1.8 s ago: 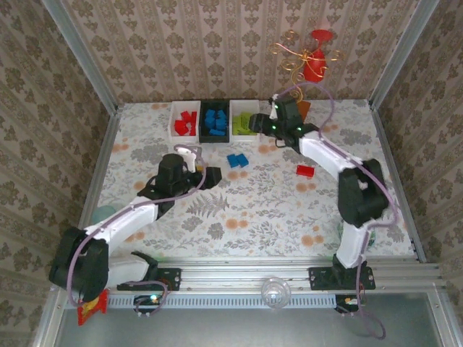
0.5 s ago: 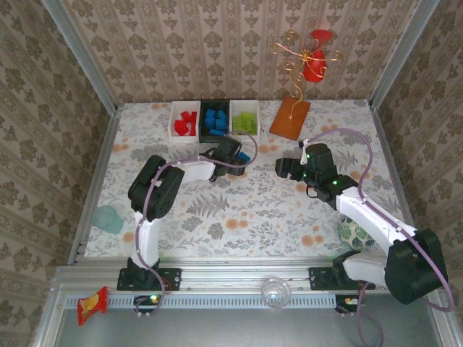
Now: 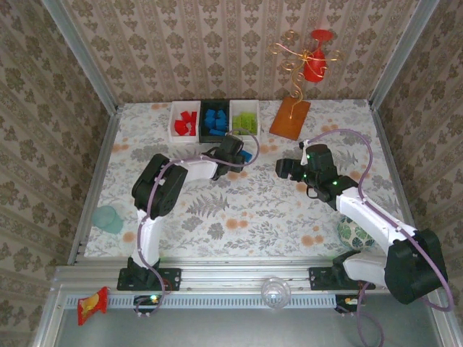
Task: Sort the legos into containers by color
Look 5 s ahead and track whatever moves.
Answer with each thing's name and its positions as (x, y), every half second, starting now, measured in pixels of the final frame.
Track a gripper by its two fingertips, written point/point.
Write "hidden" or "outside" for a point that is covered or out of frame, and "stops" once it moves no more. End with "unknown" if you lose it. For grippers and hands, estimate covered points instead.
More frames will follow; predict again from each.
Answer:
blue lego brick: hidden (236, 153) (235, 149) hidden hidden hidden hidden hidden (220, 124) stops
robot's left gripper: (227, 157)/(239, 160) (223, 159)/(232, 161) (222, 154)/(234, 156) (224, 148)/(234, 151) (224, 153)/(231, 154) (211, 134)/(219, 135) (204, 121)/(217, 122) (227, 150)/(243, 155) (237, 152)/(253, 159) (241, 151)/(253, 156) (229, 151)/(239, 154)
robot's right gripper: (281, 163)/(302, 165) (281, 163)/(302, 164) (281, 163)/(302, 164) (281, 163)/(302, 164) (282, 163)/(303, 164) (281, 163)/(302, 164) (281, 163)/(302, 165) (280, 164)/(300, 166) (279, 164)/(300, 166) (278, 170)/(298, 172) (277, 170)/(297, 172)

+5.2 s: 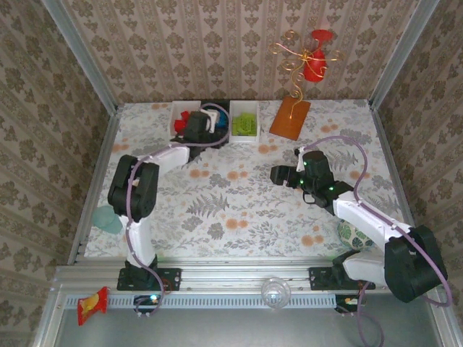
red lego brick: hidden hidden (305, 171) (302, 170) (299, 170) (268, 169) (216, 168) (216, 168) (218, 166) hidden hidden
robot's left gripper: (214, 133)/(225, 135) (205, 114)/(217, 114) (201, 118)/(218, 118) (212, 156)/(227, 155) (210, 159)/(225, 159) (198, 160)/(213, 158) (174, 166)/(191, 161) (192, 173)/(210, 169) (209, 167)/(227, 166) (214, 163)/(230, 164) (200, 144)/(215, 145)
robot's right gripper: (274, 171)/(294, 172) (272, 172)/(292, 172) (285, 173)/(309, 177) (294, 168)/(316, 175) (295, 164)/(310, 169) (256, 161)/(272, 163) (211, 163)/(227, 163) (233, 154)/(250, 157) (262, 156)/(279, 162) (266, 154)/(283, 160) (267, 154)/(284, 160)

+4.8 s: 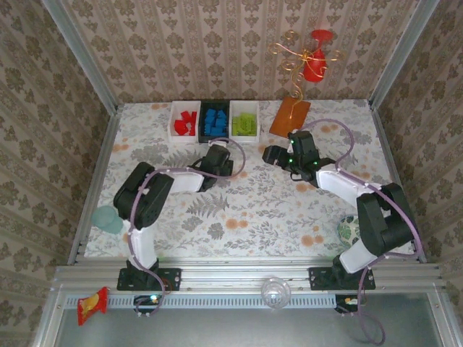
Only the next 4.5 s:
robot's left gripper: (212, 161)/(227, 163) (172, 115)/(188, 113) (176, 109)/(190, 107) (168, 103)/(189, 101) (150, 136)/(177, 133) (128, 159)/(154, 152) (139, 167)/(164, 166) (136, 167)/(161, 165) stops
robot's right gripper: (267, 154)/(284, 160) (250, 166)/(269, 165) (252, 169)/(271, 167) (257, 167)/(278, 165) (291, 158)/(319, 159) (312, 149)/(340, 151) (308, 162)/(334, 160) stops

